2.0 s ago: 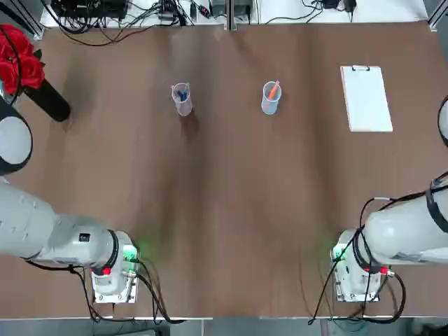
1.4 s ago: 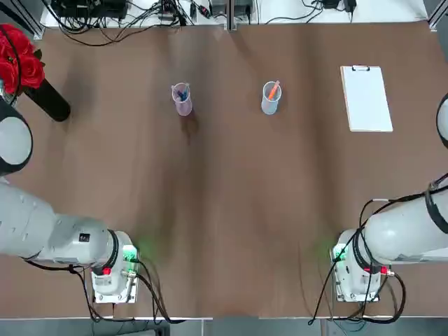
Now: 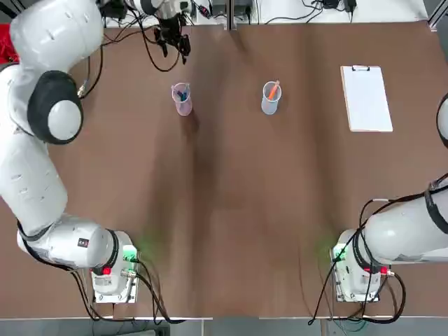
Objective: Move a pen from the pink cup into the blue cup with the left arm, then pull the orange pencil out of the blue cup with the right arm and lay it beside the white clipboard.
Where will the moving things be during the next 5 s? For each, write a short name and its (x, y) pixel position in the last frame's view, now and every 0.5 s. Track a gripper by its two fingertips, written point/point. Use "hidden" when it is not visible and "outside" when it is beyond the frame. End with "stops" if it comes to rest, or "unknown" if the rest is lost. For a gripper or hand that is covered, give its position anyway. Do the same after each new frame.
blue pen: (184, 97) (184, 97) (184, 97) (184, 97) (184, 97) (184, 97) (183, 94) (185, 84) (202, 74) (234, 71) (261, 78)
left gripper: (165, 57)/(184, 64) (176, 70)/(192, 77) (181, 78)/(193, 85) (182, 82)/(192, 89) (181, 84)/(189, 89) (183, 84)/(187, 88) (183, 82)/(186, 84) (185, 71)/(188, 74) (201, 59)/(204, 62) (231, 56)/(234, 59) (257, 66)/(261, 67)

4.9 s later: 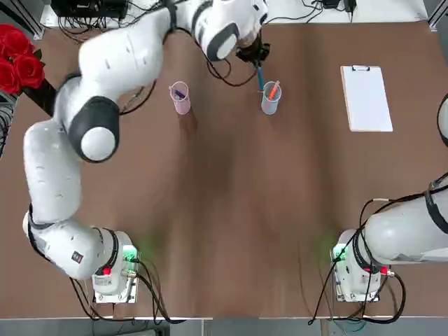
blue pen: (260, 77) (265, 82) (267, 84) (271, 95) stops
left gripper: (256, 64)/(260, 66) (263, 70)/(267, 71) (264, 72)/(269, 72) (258, 72)/(273, 71) (251, 64)/(270, 64) (222, 45)/(244, 45) (197, 30)/(221, 30) outside outside outside outside
right gripper: outside outside outside outside outside outside (301, 36)/(319, 38) (287, 53)/(301, 54) (273, 70)/(283, 71) (273, 76)/(282, 78) (273, 82)/(280, 83)

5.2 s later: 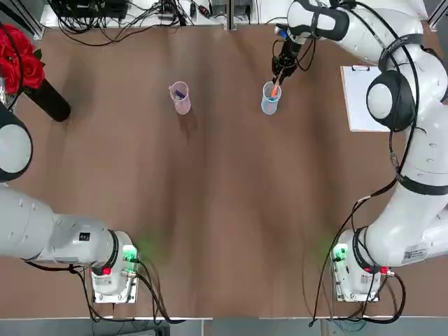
orange pencil: (274, 94) (274, 91) (275, 88) (279, 83) (288, 74) (330, 78) (336, 86) (334, 94) (332, 100) (332, 97) (333, 95)
right gripper: (274, 83)/(280, 85) (275, 80)/(280, 81) (276, 76)/(281, 78) (281, 69)/(285, 71) (292, 57)/(296, 58) (332, 59)/(336, 60) (337, 67)/(341, 68) (332, 77)/(337, 78) (328, 85)/(333, 85) (326, 85)/(331, 85) (326, 82)/(333, 81)

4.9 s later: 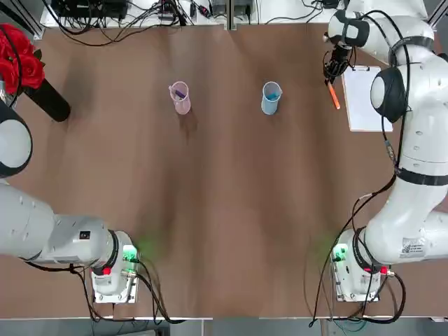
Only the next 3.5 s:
right gripper: (326, 84)/(332, 84) (325, 74)/(338, 71) (347, 22)/(368, 18) outside outside outside outside outside

